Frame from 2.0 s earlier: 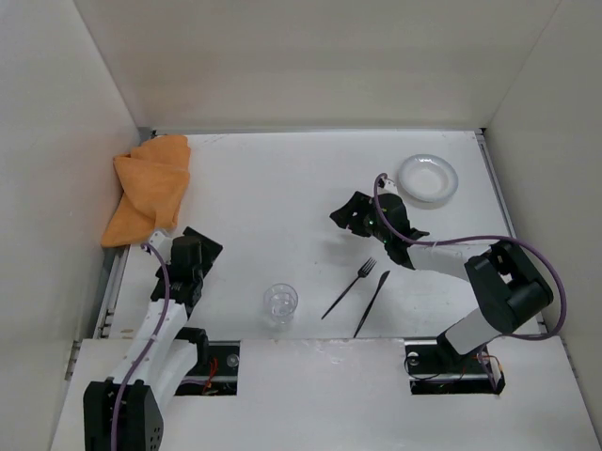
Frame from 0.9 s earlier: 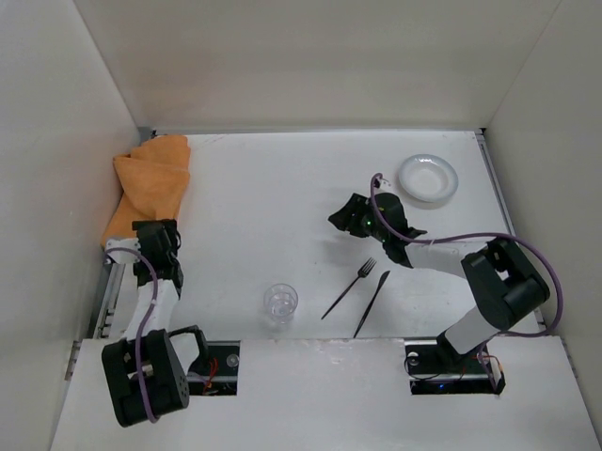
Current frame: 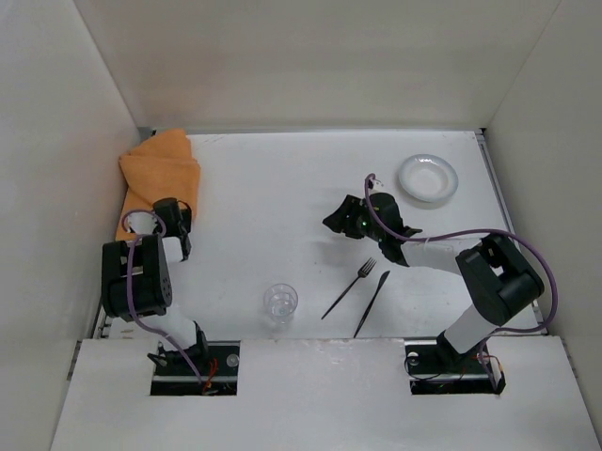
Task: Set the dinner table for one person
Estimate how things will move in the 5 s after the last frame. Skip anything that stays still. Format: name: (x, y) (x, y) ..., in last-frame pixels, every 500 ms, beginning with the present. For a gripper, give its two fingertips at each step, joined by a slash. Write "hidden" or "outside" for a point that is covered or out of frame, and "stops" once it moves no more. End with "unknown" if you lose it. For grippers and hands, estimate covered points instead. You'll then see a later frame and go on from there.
orange cloth placemat: (160, 184) (226, 183) (244, 184) (245, 184) (245, 184) (251, 185) (289, 190) (306, 193) stops
robot's left gripper: (184, 216)/(185, 211) (266, 216)/(269, 213) (259, 232)/(277, 216) (215, 255)/(230, 234) (215, 243)/(223, 225) (216, 243)/(218, 239) (223, 243)/(224, 240) (205, 246)/(208, 241) (211, 261)/(223, 246) (221, 248)/(230, 238) (228, 245)/(230, 243)
robot's right gripper: (324, 221)/(335, 224) (321, 220)/(337, 225) (313, 213)/(330, 218) (287, 188)/(302, 196) (280, 178)/(294, 188) (285, 185)/(286, 185) (353, 207)/(353, 207) (366, 229)/(367, 230) (378, 227)/(392, 238) (379, 237)/(382, 239) (381, 238)/(382, 239)

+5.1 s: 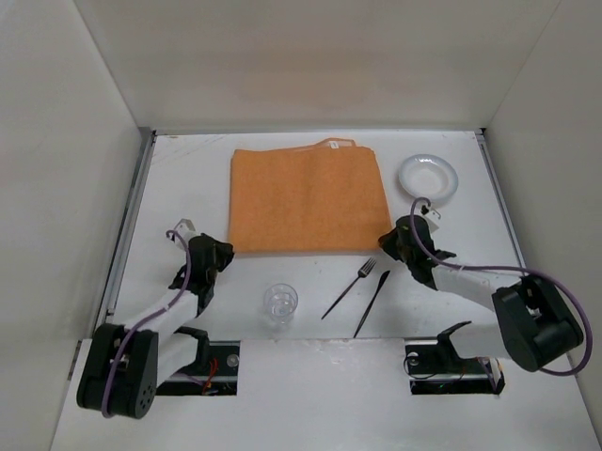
white plate: (428, 179) (428, 179) (428, 179) (428, 179) (428, 179) (394, 178) (315, 188) (300, 206) stops
robot's left gripper: (227, 246)/(229, 244) (220, 260)/(227, 252) (218, 247)/(228, 238) (223, 241)/(233, 233) (226, 239)/(235, 231) (226, 241)/(236, 233) (225, 240)/(235, 232) (223, 237)/(233, 230) (235, 241)/(255, 235) (252, 290)/(268, 292) (258, 292)/(270, 294)
robot's right gripper: (382, 239)/(383, 239) (381, 242)/(392, 250) (419, 192)/(429, 207) (441, 198)/(444, 213) (437, 194)/(437, 195) (421, 176)/(422, 177) (325, 202)/(326, 203) (315, 212)/(318, 216) (326, 202)/(338, 213) (354, 211)/(357, 212) (357, 215)/(367, 219)

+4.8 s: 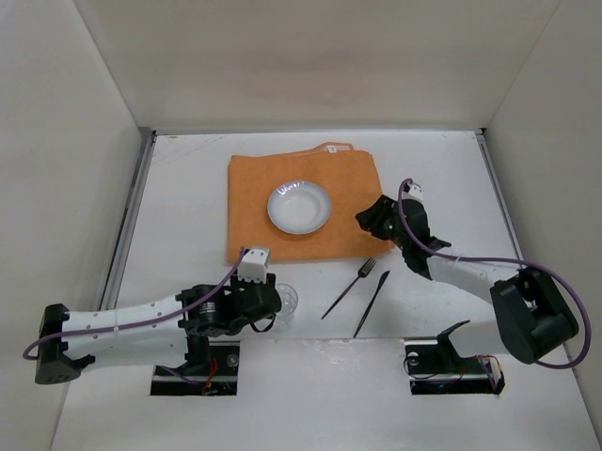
clear glass: (280, 303) (280, 300) (283, 272) (321, 197) (348, 164) (351, 169) stops
robot's left gripper: (255, 295)/(272, 298) (262, 292)/(268, 293) (265, 276)/(268, 276) (301, 189)/(304, 189) (334, 157)/(337, 156) (335, 169)/(339, 168) (330, 168)/(346, 165) (338, 214)/(348, 216) (330, 284)/(345, 293) (334, 291)/(347, 301) (340, 296)/(345, 300)
robot's right gripper: (357, 215)/(367, 219) (357, 214)/(367, 219) (372, 214)/(384, 221) (383, 213)/(392, 222) (383, 212)/(392, 221) (383, 211)/(393, 220) (384, 211)/(394, 220) (392, 212)/(393, 213) (395, 210)/(398, 212) stops

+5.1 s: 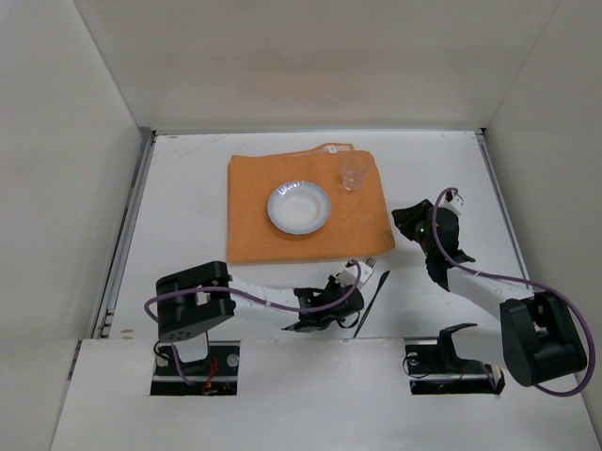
black fork: (349, 286) (334, 292) (256, 212) (246, 213) stops
black knife: (372, 303) (372, 303) (372, 303) (372, 303) (372, 303) (372, 303) (372, 303) (372, 303) (372, 303) (372, 298) (359, 274)
robot's left gripper: (341, 297)/(346, 300) (327, 304)/(331, 307) (250, 228)/(254, 228) (245, 221)/(248, 220) (249, 221)/(253, 221) (244, 219)/(255, 218) (336, 288)/(348, 296) (363, 302)/(376, 313) (363, 311)/(373, 320) (368, 315)/(372, 317) (347, 283)/(351, 285)

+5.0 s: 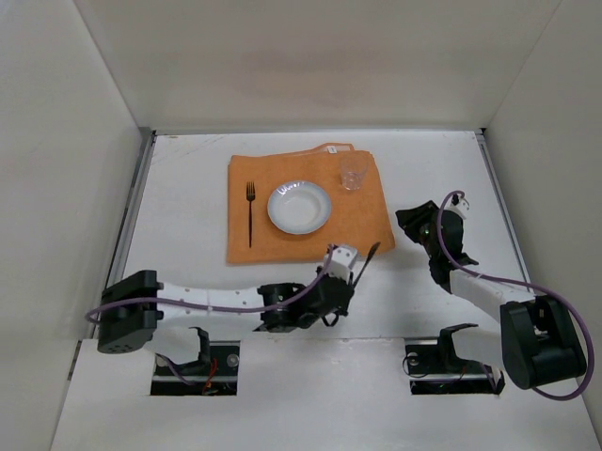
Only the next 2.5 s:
black knife: (359, 275) (339, 230) (337, 208) stops
robot's left gripper: (349, 288)/(353, 290) (328, 234)/(332, 234) (336, 216)/(340, 215) (340, 214)/(343, 213) (339, 216)/(347, 214) (333, 209)/(366, 209)

